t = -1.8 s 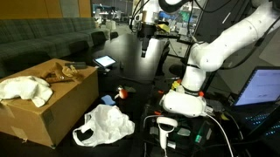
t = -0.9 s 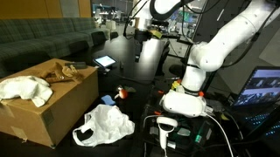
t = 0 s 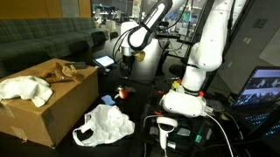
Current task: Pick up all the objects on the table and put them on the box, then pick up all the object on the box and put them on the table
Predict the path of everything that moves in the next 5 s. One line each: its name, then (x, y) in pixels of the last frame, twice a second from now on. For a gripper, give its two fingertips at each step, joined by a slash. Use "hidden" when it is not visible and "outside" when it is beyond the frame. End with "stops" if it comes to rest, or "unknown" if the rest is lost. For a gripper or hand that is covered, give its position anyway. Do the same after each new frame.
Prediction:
red plush vegetable with green leaves: (125, 92) (125, 92) (125, 92) (125, 92) (126, 92) (127, 92) (127, 92) (126, 91) (125, 87) (119, 75) (107, 61)
gripper: (130, 75)/(127, 81) (128, 81)/(125, 87) (125, 87)/(121, 92) (125, 89)/(121, 94) (124, 90)/(120, 95) (125, 91)/(120, 95) (124, 92)/(122, 94) (124, 92)/(123, 93) (125, 86)/(124, 87) (119, 72)/(118, 73) (106, 55)/(105, 56)

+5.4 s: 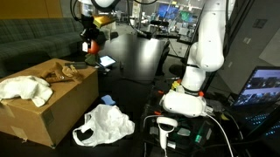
red plush vegetable with green leaves: (93, 51) (77, 52) (62, 52) (52, 56) (51, 61) (51, 57) (53, 56) (55, 59) (56, 63) (53, 64) (53, 64)
gripper: (92, 46)/(90, 47) (76, 45)/(74, 46) (60, 46)/(58, 47) (48, 52)/(45, 53) (46, 61)/(44, 62) (48, 52)/(45, 54) (51, 51)/(49, 52) (57, 57)/(53, 59) (54, 48)/(43, 54) (58, 44)/(48, 51) (74, 52)/(69, 59)

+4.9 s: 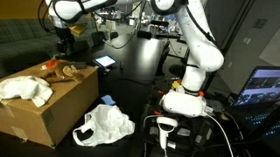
gripper: (72, 50)/(66, 57) (84, 60)/(82, 67) (96, 66)/(96, 73) (96, 65)/(96, 71) (92, 63)/(91, 69) (88, 61)/(87, 66) (84, 62)/(83, 67) (84, 63)/(83, 67) (84, 61)/(83, 66) (82, 61)/(81, 66) (80, 63)/(79, 68)

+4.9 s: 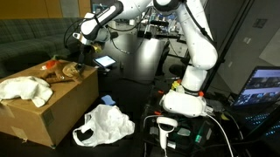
dark gray block: (78, 68) (79, 68) (81, 69) (84, 70) (90, 71) (94, 70) (94, 99) (94, 112) stops
gripper: (80, 63)/(79, 68) (80, 65)/(79, 69) (82, 66)/(82, 68) (83, 67)/(83, 67) (90, 67)/(90, 67) (101, 68)/(101, 68) (114, 75)/(114, 75) (118, 78)/(118, 79) (114, 81)/(111, 86) (114, 87)/(109, 92) (115, 90)/(110, 94)

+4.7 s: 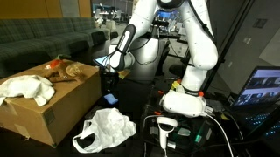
gripper: (115, 88)/(110, 93) (113, 91)/(108, 96) (112, 96)/(107, 100) (113, 99)/(108, 103) (113, 100)/(107, 104) (113, 98)/(108, 103) (113, 96)/(109, 102) (116, 94)/(112, 101) (118, 92)/(114, 99) stops

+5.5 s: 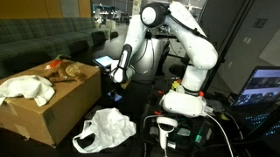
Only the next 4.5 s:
blue sponge: (115, 96) (113, 95) (113, 93) (116, 90) (117, 84) (111, 75) (102, 67) (92, 61) (84, 60) (81, 64)
gripper: (118, 94)/(114, 100) (117, 95)/(114, 100) (116, 96)/(115, 98) (119, 94)/(119, 95) (122, 87)/(121, 88) (115, 78)/(115, 79) (106, 71)/(105, 72) (96, 66)/(95, 66) (89, 65)/(88, 65) (86, 68)/(85, 69)

